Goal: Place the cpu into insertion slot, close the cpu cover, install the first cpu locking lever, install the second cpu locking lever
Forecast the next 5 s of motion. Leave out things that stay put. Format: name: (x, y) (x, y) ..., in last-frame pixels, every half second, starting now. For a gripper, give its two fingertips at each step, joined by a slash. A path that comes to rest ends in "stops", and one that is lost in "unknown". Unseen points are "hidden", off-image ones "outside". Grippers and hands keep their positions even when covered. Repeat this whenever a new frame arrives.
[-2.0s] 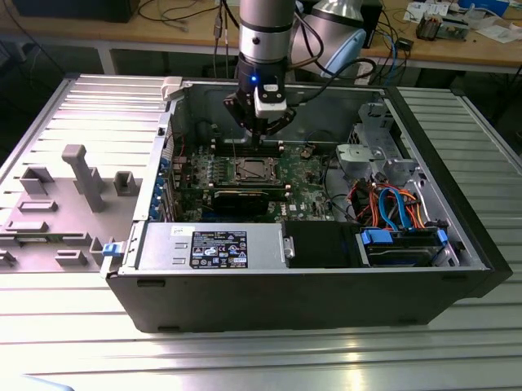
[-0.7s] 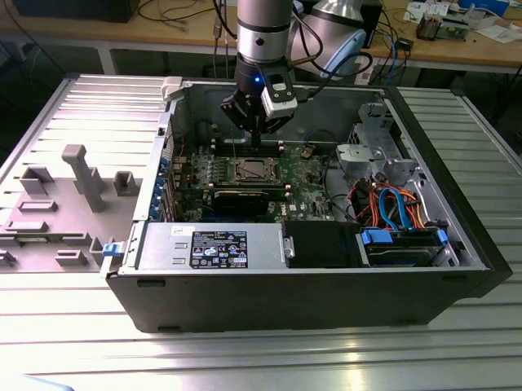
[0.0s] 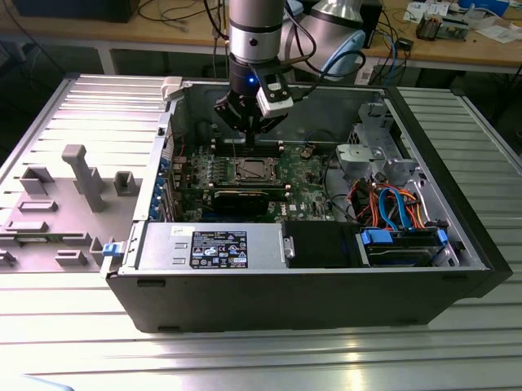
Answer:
gripper: (250, 147)/(250, 147) (246, 147)/(246, 147) (235, 147)/(235, 147) (231, 147)/(231, 147) (227, 147)/(227, 147) (225, 146)/(225, 146) (225, 142)/(225, 142) (225, 142)/(225, 142) (225, 141)/(225, 141) (227, 140)/(226, 140) (230, 140)/(230, 140)

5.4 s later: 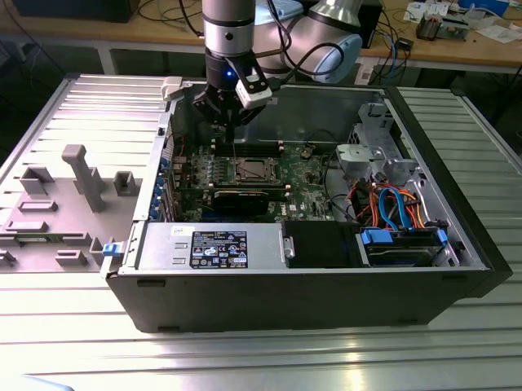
gripper: (231, 140)/(230, 140) (230, 141)/(230, 141) (225, 141)/(225, 141) (220, 141)/(220, 141) (220, 140)/(220, 140) (223, 138)/(223, 138) (224, 138)/(223, 138) (224, 138)/(223, 138) (224, 138)/(224, 138) (225, 138)/(225, 138) (231, 138)/(231, 138)

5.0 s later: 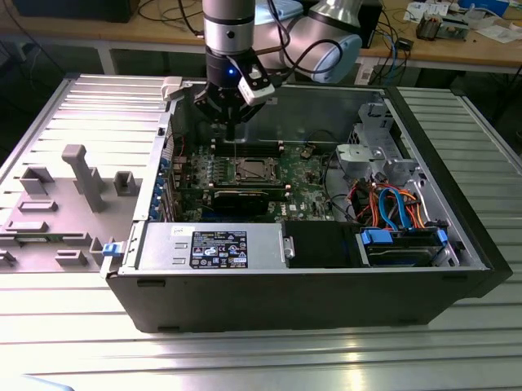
gripper: (231, 138)/(231, 138) (232, 138)/(232, 138) (232, 138)/(232, 138) (233, 138)/(233, 138) (236, 138)/(235, 138) (239, 138)/(239, 138) stops

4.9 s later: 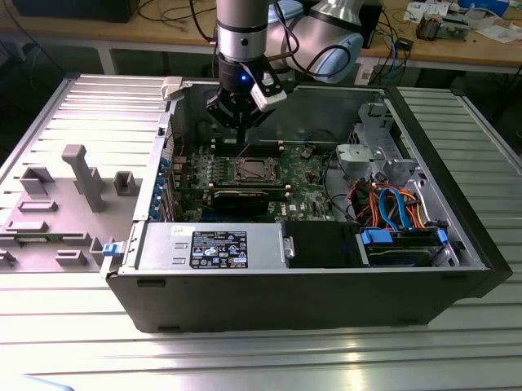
gripper: (241, 142)/(241, 142) (241, 142)/(241, 142) (241, 142)/(241, 142) (241, 141)/(241, 141) (243, 140)/(243, 140) (245, 141)/(245, 141) (249, 142)/(248, 142) (253, 145)/(252, 145) (258, 148)/(257, 148) stops

